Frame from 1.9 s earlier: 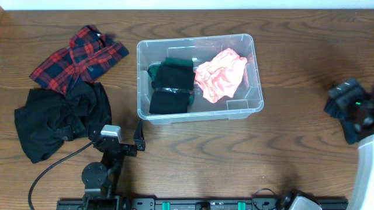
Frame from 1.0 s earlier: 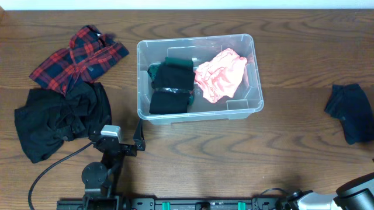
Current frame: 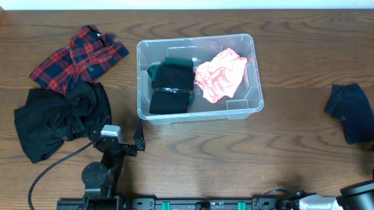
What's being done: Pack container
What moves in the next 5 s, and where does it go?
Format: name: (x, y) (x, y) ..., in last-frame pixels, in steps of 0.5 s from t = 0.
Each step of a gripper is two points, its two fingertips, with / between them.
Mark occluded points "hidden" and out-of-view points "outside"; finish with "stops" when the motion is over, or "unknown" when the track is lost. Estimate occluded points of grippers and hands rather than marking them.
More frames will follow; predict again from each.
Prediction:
dark navy folded cloth: (352, 112) (352, 112) (352, 112) (352, 112) (352, 112) (352, 112) (352, 112) (351, 111) (341, 90) (317, 43) (282, 55)
robot's right gripper: outside/(373, 182) outside outside outside outside outside (369, 125)/outside (364, 127)/(369, 144) (351, 115)/(351, 115) (332, 51)/(332, 52) (270, 45)/(270, 46)

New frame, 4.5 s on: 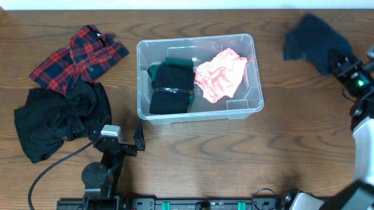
dark navy folded cloth: (317, 43) (282, 55) (248, 67) (220, 77) stops
robot's left gripper: (110, 116)/(140, 120) (110, 116)/(140, 120) (110, 116)/(140, 120) (110, 116)/(140, 120) (110, 116)/(140, 120) (110, 116)/(140, 119) (105, 118)/(136, 119) (67, 110)/(106, 104) (84, 99)/(117, 97) (80, 103)/(111, 101) (84, 107)/(112, 108)
robot's right gripper: (332, 51)/(332, 52) (270, 45)/(270, 46) (236, 61)/(236, 61) (228, 64)/(241, 67) (217, 61)/(227, 58) (295, 55)/(320, 68) (333, 63)/(357, 83) stops

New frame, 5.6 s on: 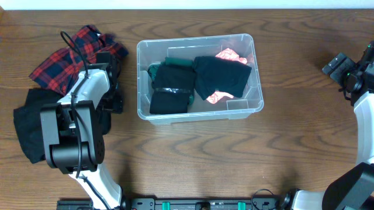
black buttoned garment: (60, 119) (54, 127) (60, 116) (80, 107) (98, 91) (122, 57) (155, 61) (164, 70) (181, 77) (199, 82) (199, 82)
robot's left gripper: (83, 108)/(110, 111) (85, 113)/(86, 113) (76, 102)/(77, 102) (80, 87)/(81, 87) (87, 73)/(88, 72) (114, 51)/(115, 52) (145, 57)/(146, 58) (163, 58)/(164, 58) (162, 46)/(179, 55) (194, 37)/(215, 51) (193, 63)/(194, 63)

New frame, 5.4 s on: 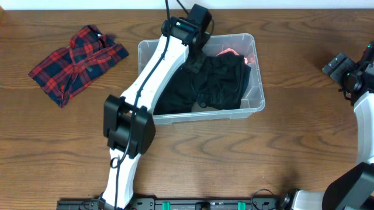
robot's left gripper: (187, 66)/(187, 66) (188, 70)/(188, 70) (188, 65)/(188, 66) (194, 67)/(195, 67) (206, 80)/(206, 80) (207, 83)/(207, 83) (171, 55)/(190, 59) (60, 60)/(80, 47) (31, 93)/(43, 74) (33, 94)/(42, 75) (40, 91)/(49, 75)

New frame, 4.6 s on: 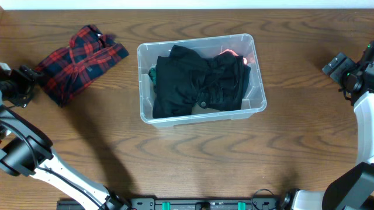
red plaid shirt: (77, 64) (78, 64) (92, 57) (86, 49) (97, 32) (130, 32) (174, 44) (211, 51) (221, 46) (222, 53) (210, 63)
robot's left gripper: (34, 92)/(43, 74) (40, 90)/(50, 73) (71, 70)/(72, 68) (65, 56)/(65, 55) (57, 14)/(57, 13) (113, 11)/(114, 11) (161, 26)/(161, 26) (201, 40)/(201, 40) (220, 29)/(221, 29) (212, 42)/(213, 42) (180, 55)/(192, 50)

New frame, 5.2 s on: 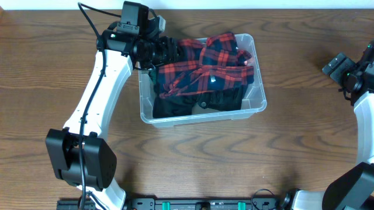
robot's left gripper: (165, 59)/(181, 54) (134, 54)/(154, 56) (156, 38)/(177, 42) (185, 50)/(204, 57) (203, 63)/(220, 74) (195, 59)/(212, 69) (184, 35)/(206, 45) (172, 37)/(203, 51) (123, 72)/(162, 86) (55, 111)/(102, 107) (83, 95)/(119, 93)

